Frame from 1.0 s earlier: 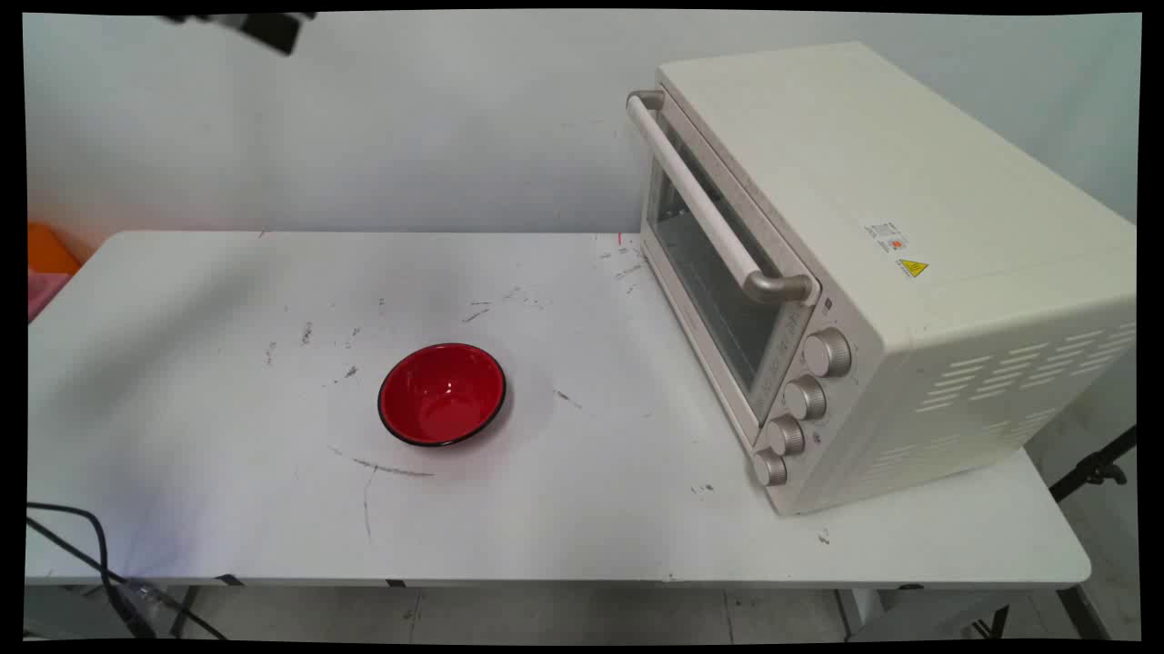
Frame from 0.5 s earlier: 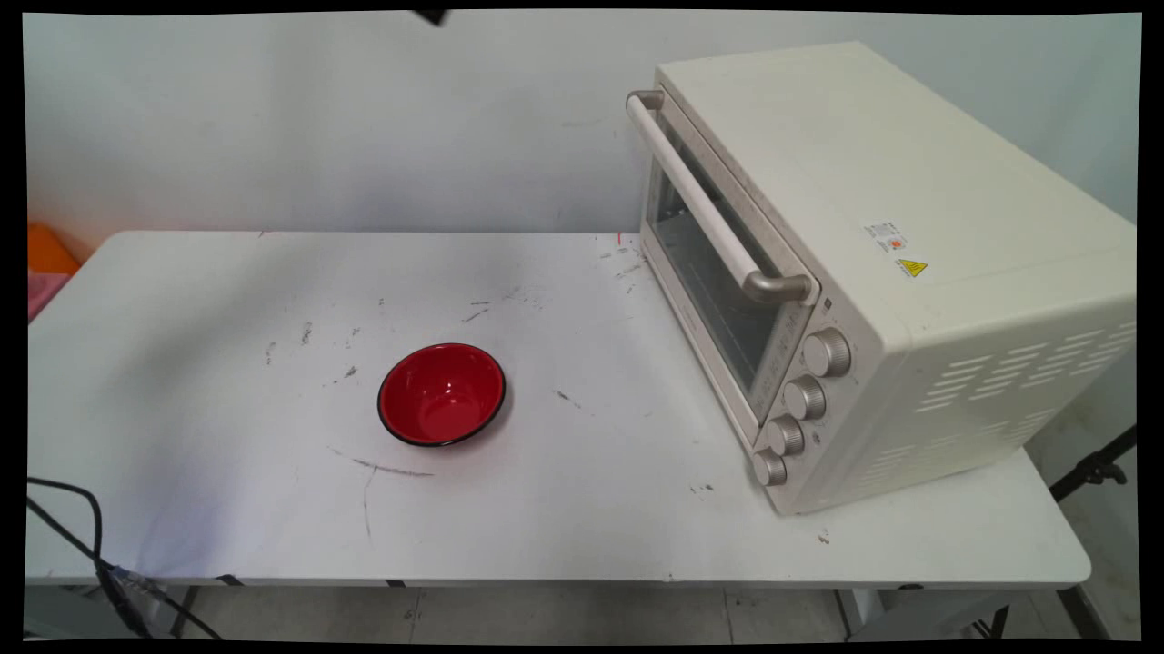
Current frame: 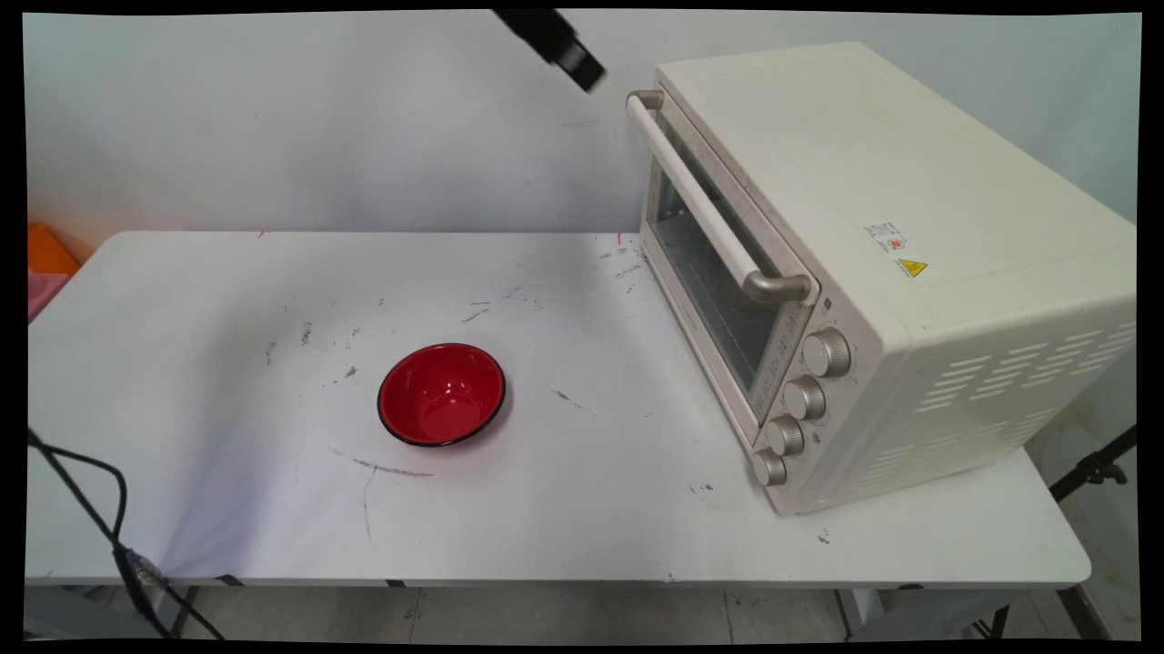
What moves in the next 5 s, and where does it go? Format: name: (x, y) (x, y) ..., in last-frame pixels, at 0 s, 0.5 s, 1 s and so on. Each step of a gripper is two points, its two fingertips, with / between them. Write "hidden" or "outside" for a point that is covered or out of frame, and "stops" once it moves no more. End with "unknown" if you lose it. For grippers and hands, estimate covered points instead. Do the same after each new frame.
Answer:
oven door with glass window and handle: (711, 256) (711, 256) (711, 256) (711, 256) (711, 256) (709, 256) (700, 260) (688, 264) (675, 271) (660, 280) (645, 289)
black robot gripper: (598, 87)/(593, 80) (661, 133)/(656, 125) (698, 163)/(692, 155) (710, 178)/(705, 171) (722, 194)/(717, 187) (721, 207)/(715, 199) (700, 220)/(695, 213) (673, 218)/(667, 211) (640, 225)/(635, 218) (620, 246)/(615, 238) (601, 266)/(595, 258)

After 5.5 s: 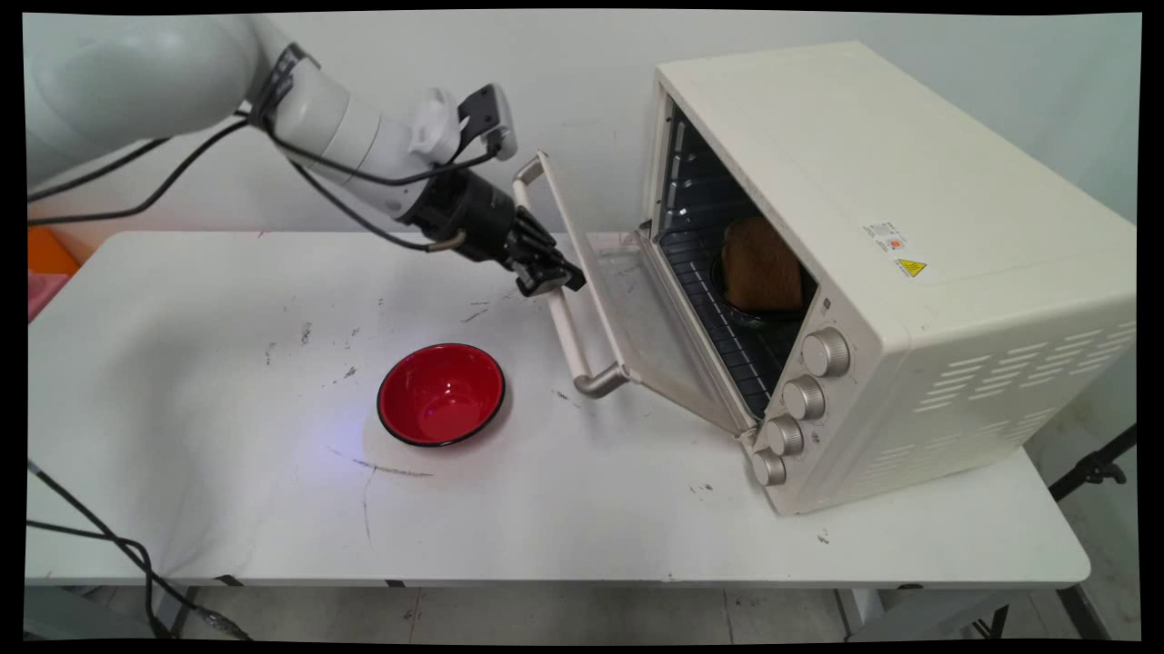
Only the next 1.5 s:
oven door with glass window and handle: (631, 298) (623, 306) (615, 314) (607, 322)
black robot gripper: (582, 285)/(577, 276) (566, 298)/(561, 289) (550, 311)/(545, 302) (535, 323)/(531, 314)

